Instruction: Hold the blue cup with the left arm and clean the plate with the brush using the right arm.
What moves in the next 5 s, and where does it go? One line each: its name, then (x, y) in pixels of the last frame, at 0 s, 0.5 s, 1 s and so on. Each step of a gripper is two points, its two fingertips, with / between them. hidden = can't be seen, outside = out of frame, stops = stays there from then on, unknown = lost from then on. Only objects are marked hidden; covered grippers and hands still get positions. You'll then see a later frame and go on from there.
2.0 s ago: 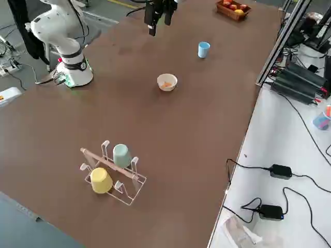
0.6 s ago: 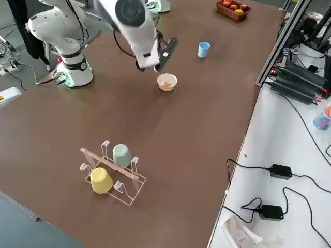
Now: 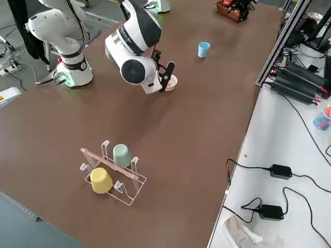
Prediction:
robot's left gripper: (228, 14)/(237, 22) (221, 24)/(231, 31) (211, 33)/(221, 39) (206, 39)/(216, 44) (205, 43)/(215, 48) (199, 47)/(210, 52) (199, 49)/(210, 54) (198, 50)/(209, 55) stops
robot's right gripper: (151, 76)/(158, 58) (154, 86)/(158, 69) (154, 92)/(157, 77) (156, 92)/(159, 78) (158, 92)/(161, 78) (158, 91)/(159, 78) (159, 89)/(160, 78) (159, 89)/(160, 80) (161, 88)/(162, 80) stops

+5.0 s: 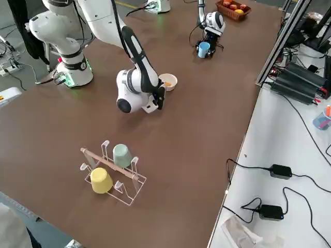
orange and white brush: (165, 85) (165, 85) (165, 85) (165, 85) (165, 84) (167, 83) (169, 81) hidden hidden hidden (188, 37)
robot's right gripper: (162, 88)/(163, 82) (162, 88)/(163, 83) (162, 87)/(163, 84) (163, 86)/(163, 85) (163, 86)/(163, 85) (164, 84)/(164, 84) (168, 78)/(168, 78) (171, 68)/(171, 68) (174, 51)/(175, 51) (183, 35)/(184, 35) (188, 28)/(189, 28)

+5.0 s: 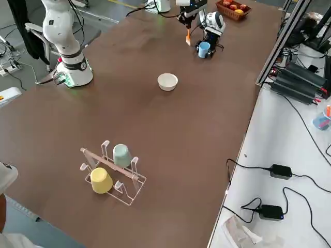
orange and white brush: (188, 37) (192, 35) (195, 33) (199, 32) (202, 33) (204, 35) (204, 37) (204, 39) (204, 40) stops
robot's right gripper: (188, 28)/(189, 28) (193, 25)/(193, 25) (194, 25)/(194, 25) (199, 22)/(200, 22) (203, 24)/(204, 24) (204, 27)/(204, 27) (203, 31)/(204, 31) (203, 32)/(204, 32) stops

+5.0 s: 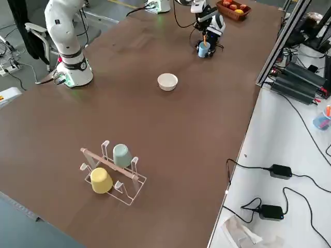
orange and white brush: (205, 42) (205, 44) (204, 45) (205, 46) (205, 46) (205, 46) (205, 47) (204, 48) (205, 43) (205, 38) (204, 34)
robot's right gripper: (204, 34)/(205, 34) (206, 36)/(206, 36) (204, 40)/(205, 40) (203, 41)/(203, 40) (203, 40)/(204, 39) (206, 39)/(206, 39) (207, 42)/(207, 41) (205, 44)/(205, 44) (204, 43)/(205, 42) (206, 36)/(207, 36) (209, 25)/(209, 25)

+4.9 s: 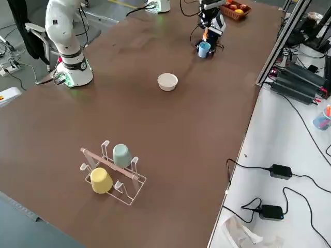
orange and white brush: (205, 34) (200, 36) (193, 42) (184, 52) (175, 62) hidden hidden hidden hidden hidden hidden
robot's left gripper: (199, 49)/(208, 53) (200, 46)/(211, 51) (200, 45)/(211, 50) (200, 43)/(211, 48) (200, 39)/(211, 45) (205, 30)/(217, 35) (210, 23)/(220, 29) (219, 13)/(228, 20) (227, 3)/(236, 8) outside outside
robot's right gripper: (208, 27)/(209, 26) (207, 24)/(208, 24) (197, 33)/(198, 33) (189, 45)/(190, 45) (180, 59)/(181, 58) (171, 72)/(171, 71) (170, 74)/(170, 74) (168, 76)/(168, 75) (165, 76)/(165, 76) (165, 77)/(165, 77) (165, 79)/(165, 79)

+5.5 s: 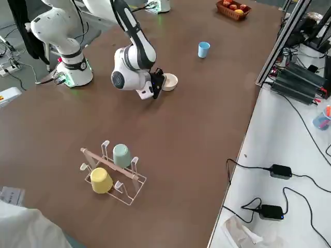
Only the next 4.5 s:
robot's right gripper: (165, 80)/(165, 79) (165, 81)/(165, 80) (165, 82)/(165, 81) (164, 83)/(164, 82) (162, 87)/(165, 79) (161, 89)/(165, 77) (162, 90)/(167, 76) (163, 88)/(169, 73) stops

